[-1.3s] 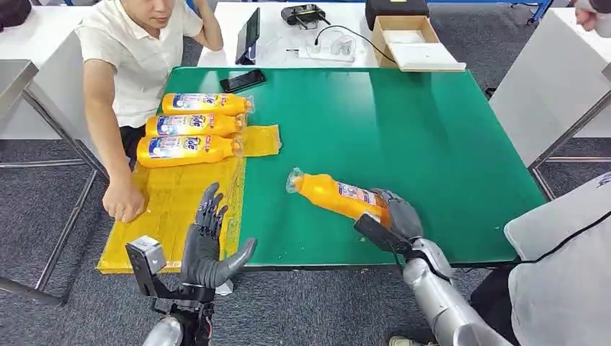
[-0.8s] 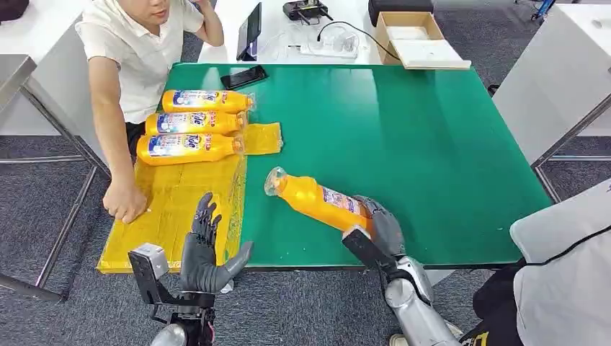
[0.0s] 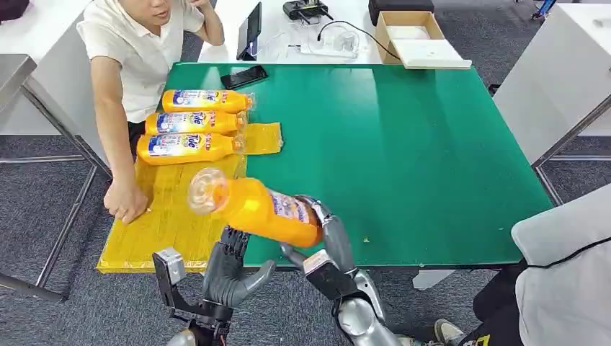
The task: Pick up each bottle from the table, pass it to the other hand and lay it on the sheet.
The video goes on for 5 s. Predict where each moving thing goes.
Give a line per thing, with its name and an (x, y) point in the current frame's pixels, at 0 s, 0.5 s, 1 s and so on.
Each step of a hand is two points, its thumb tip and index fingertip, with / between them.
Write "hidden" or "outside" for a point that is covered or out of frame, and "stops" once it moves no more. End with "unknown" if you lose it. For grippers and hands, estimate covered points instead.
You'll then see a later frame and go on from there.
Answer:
orange detergent bottle: (260, 210) (219, 239) (217, 238) (219, 235) (212, 230) (214, 228) (212, 206) (221, 209) (224, 216) stops
left robot hand: (272, 263)/(241, 215) (263, 252)/(226, 190) (256, 249)/(232, 211) (255, 245)/(234, 210) (216, 256)/(203, 207) (227, 244)/(219, 206) (232, 218)/(221, 186) (239, 222)/(235, 180) (246, 242)/(231, 183) (234, 229)/(200, 173) (229, 241)/(186, 184)
right robot hand: (284, 248)/(297, 197) (251, 280)/(254, 223) (247, 278)/(252, 223) (238, 298)/(258, 218) (305, 280)/(318, 204) (329, 270)/(335, 190) (323, 259)/(326, 188) (328, 257)/(333, 194) (336, 264)/(341, 200) (347, 274)/(356, 202) (352, 266)/(401, 201)
seated person's left hand (as seen in image): (147, 202)/(138, 214) (147, 200)/(138, 213) (147, 201)/(138, 214) (147, 201)/(138, 214) (147, 201)/(138, 214) (146, 201)/(137, 214) (147, 201)/(138, 214) (150, 200)/(141, 213) (143, 171)/(138, 184) (149, 63)/(153, 67) (199, 55)/(204, 53)
human hand with red bracelet: outside outside outside outside (600, 105)/(568, 117) (501, 103)/(471, 114) (492, 113)/(461, 123) (552, 87)/(516, 98) (600, 50)/(570, 73) outside outside

